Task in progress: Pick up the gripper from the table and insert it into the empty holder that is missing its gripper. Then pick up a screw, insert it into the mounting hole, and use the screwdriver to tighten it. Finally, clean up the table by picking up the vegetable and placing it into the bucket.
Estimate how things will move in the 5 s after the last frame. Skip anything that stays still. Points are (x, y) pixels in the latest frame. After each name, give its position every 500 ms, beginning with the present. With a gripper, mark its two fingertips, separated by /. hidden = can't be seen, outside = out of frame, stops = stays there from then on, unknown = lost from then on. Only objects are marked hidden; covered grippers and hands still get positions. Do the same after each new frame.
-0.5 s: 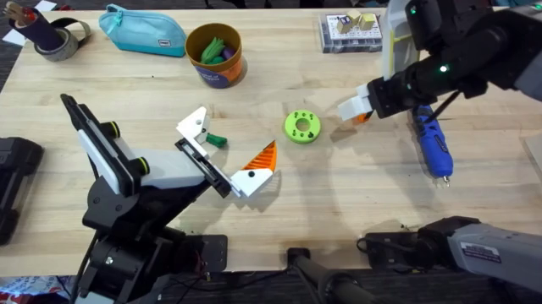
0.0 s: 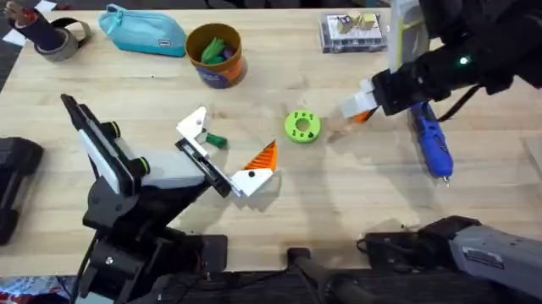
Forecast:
orange gripper finger piece: (362, 116) (361, 115) (360, 115) (363, 112) (381, 95) (384, 84) (330, 97) (276, 110) (240, 118) (231, 118) (223, 117)
robot's right gripper: (347, 108)/(380, 95) (361, 109)/(397, 94) (364, 108)/(398, 99) (375, 107)/(375, 107) (384, 112)/(384, 112) (414, 87)/(414, 87) (342, 117)/(342, 117) (284, 100)/(284, 100) (256, 110)/(256, 110) (246, 119)/(246, 119) (242, 113)/(242, 113)

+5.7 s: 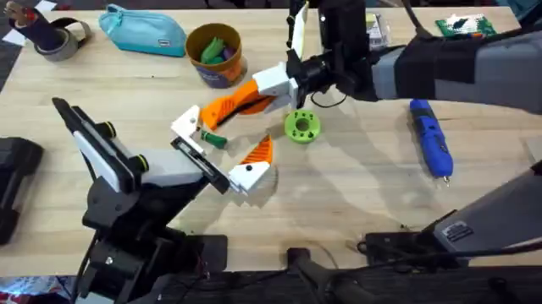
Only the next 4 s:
orange gripper finger piece: (218, 111) (228, 98) (236, 98) (238, 115) (239, 129) (234, 128) (227, 125) (220, 121) (218, 119)
robot's left gripper: (233, 109)/(270, 137) (237, 111)/(273, 141) (247, 117)/(280, 150) (253, 121)/(284, 158) (253, 121)/(284, 158) (253, 121)/(284, 158) (247, 117)/(280, 151) (247, 117)/(280, 151) (241, 114)/(276, 145)
robot's right gripper: (237, 104)/(237, 104) (241, 96)/(241, 96) (266, 78)/(266, 78) (275, 103)/(275, 103) (258, 125)/(258, 125) (256, 123)/(256, 123) (243, 115)/(243, 115) (231, 113)/(231, 113) (221, 115)/(222, 117)

